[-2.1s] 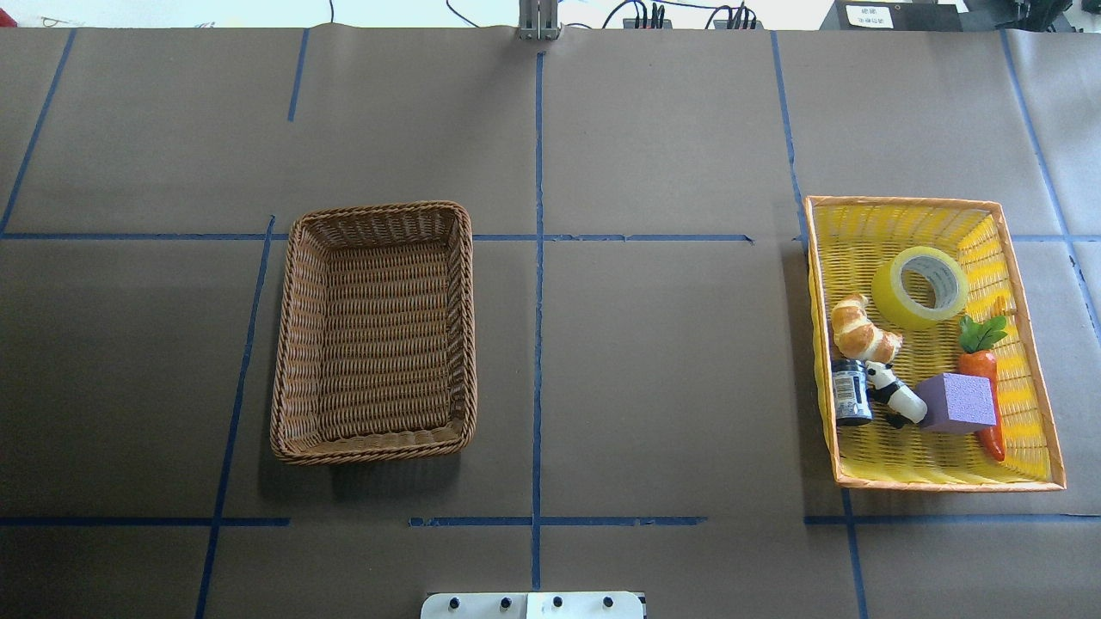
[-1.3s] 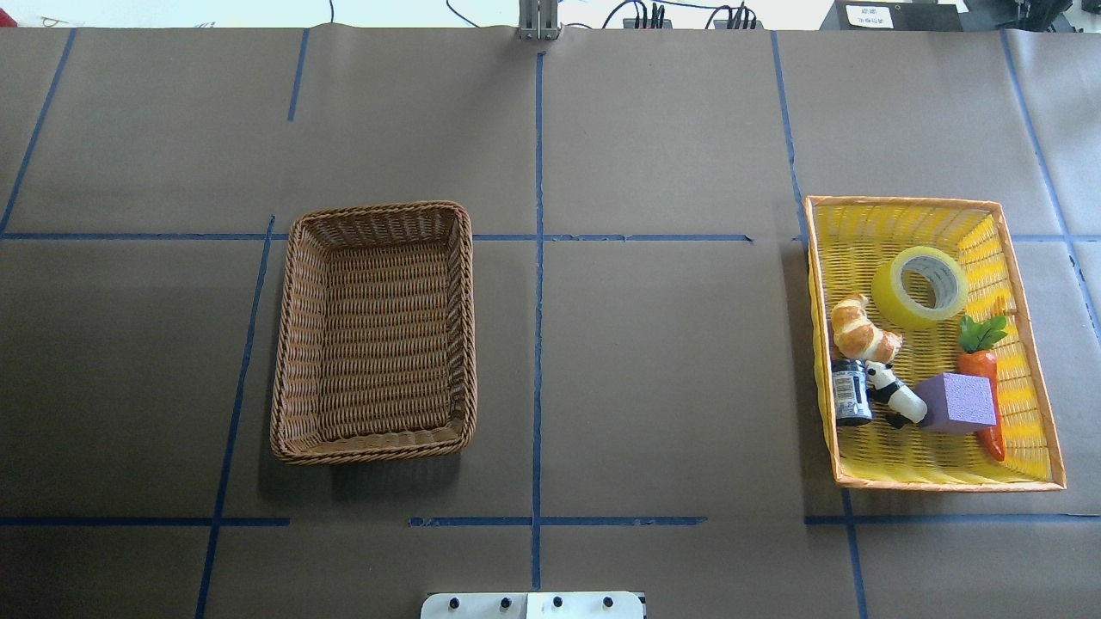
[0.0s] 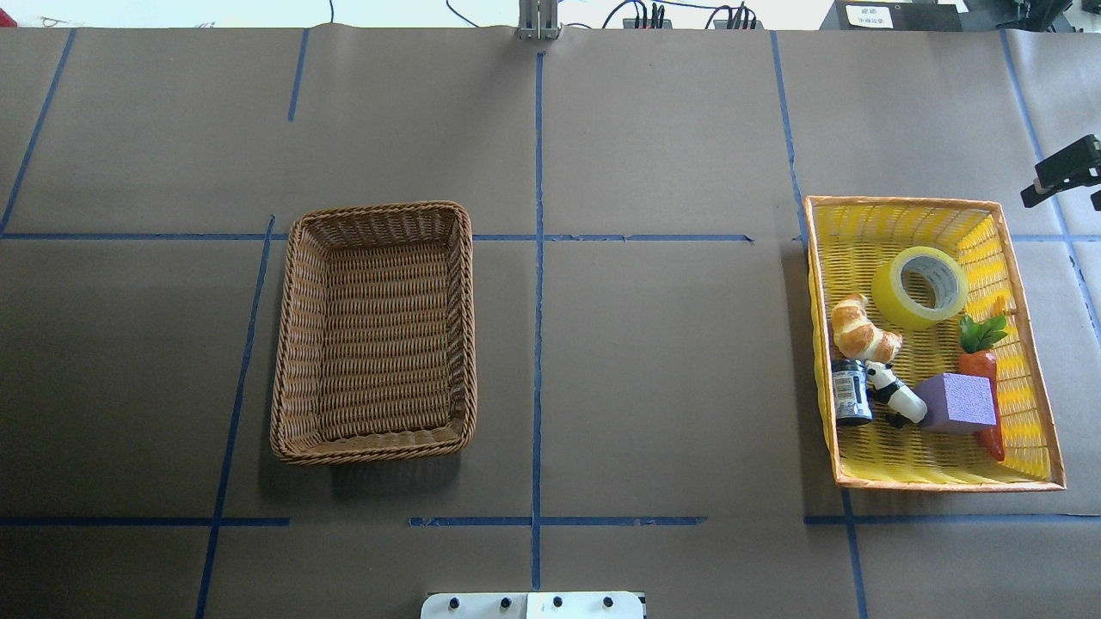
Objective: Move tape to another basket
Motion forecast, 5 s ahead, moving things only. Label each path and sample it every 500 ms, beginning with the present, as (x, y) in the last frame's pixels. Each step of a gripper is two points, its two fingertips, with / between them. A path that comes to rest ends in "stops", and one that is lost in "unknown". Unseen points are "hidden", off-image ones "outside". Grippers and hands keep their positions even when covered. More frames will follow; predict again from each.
yellow tape roll: (920, 287) (920, 287) (920, 287) (920, 287) (920, 287) (920, 288) (917, 274) (903, 226) (829, 228) (755, 230) (681, 244)
robot's left gripper: outside outside outside outside outside outside outside outside outside/(27, 229) (184, 239)/(236, 217) (315, 256)/(352, 208)
robot's right gripper: (1027, 201)/(1091, 204) (943, 227)/(1001, 233) (917, 260)/(976, 262) (925, 288)/(984, 290) (924, 298)/(982, 299) (929, 299)/(961, 300) (941, 279)/(953, 279) (923, 224)/(934, 226) (842, 205)/(852, 211) (770, 225)/(777, 234) (685, 260)/(690, 270)

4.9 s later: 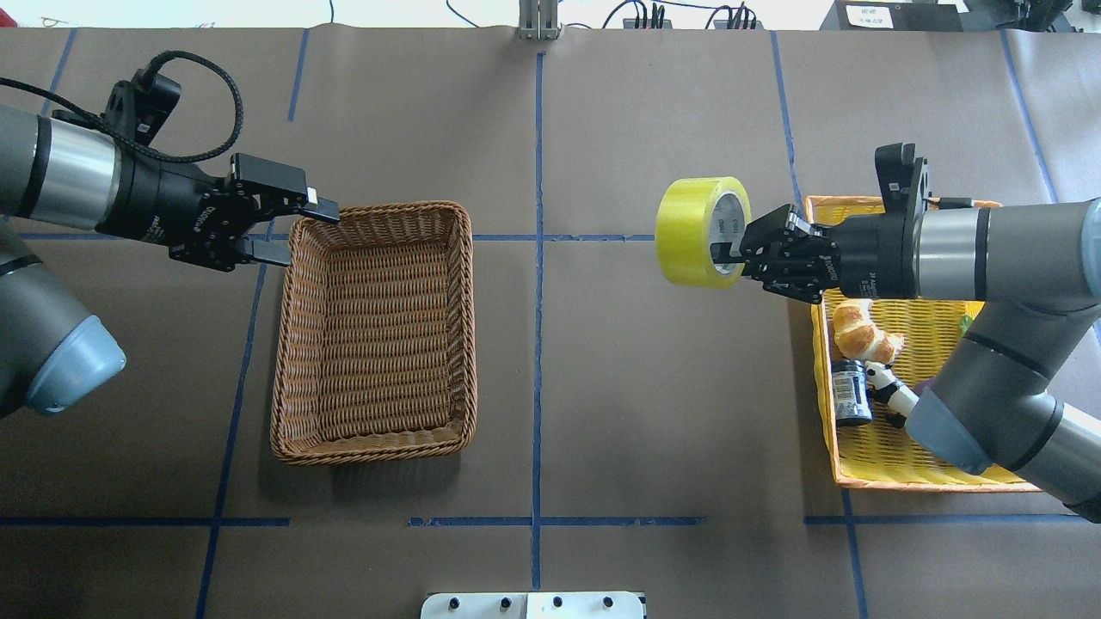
yellow tape roll: (702, 232) (630, 273) (557, 315) (514, 365) (499, 390) (497, 392) (495, 399) (502, 399) (499, 401) (455, 365) (411, 328)
robot's left gripper: (293, 252)/(337, 212) (354, 263)/(371, 195) (426, 307)/(415, 221) (469, 341)/(455, 251) (483, 358)/(470, 267) (508, 383)/(496, 290) (521, 385)/(510, 298) (529, 353)/(527, 335) (525, 341)/(525, 339) (462, 289)/(462, 288) (444, 277)/(444, 276)
robot's right gripper: (708, 253)/(714, 263) (628, 283)/(633, 293) (566, 335)/(571, 345) (515, 400)/(521, 411) (509, 416)/(515, 426) (508, 417)/(514, 427) (507, 423)/(514, 434) (505, 416)/(522, 444) (511, 401)/(540, 452) (521, 390)/(549, 441) (600, 276)/(632, 320)

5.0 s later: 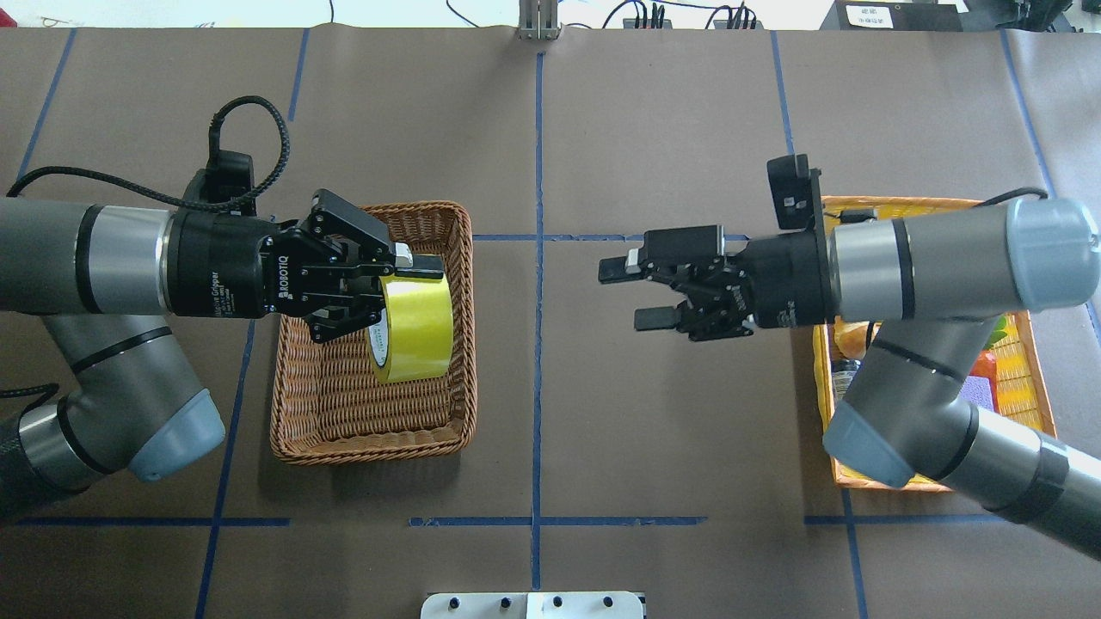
yellow tape roll: (411, 328) (392, 332) (363, 331) (357, 329) (363, 320) (369, 311) stops
robot's left gripper: (444, 277)/(444, 276) (438, 296)/(439, 296) (409, 314)/(410, 314) (402, 323)/(403, 323) (396, 320)/(398, 320) (356, 301)/(410, 313) (246, 225)/(315, 244) (73, 170)/(141, 192) outside outside outside
robot's right gripper: (600, 276)/(632, 320) (715, 190)/(763, 215) (820, 190)/(881, 188) (913, 192)/(977, 172) (979, 194)/(1044, 175) (1002, 195)/(1066, 178) (1041, 218)/outside outside outside outside outside

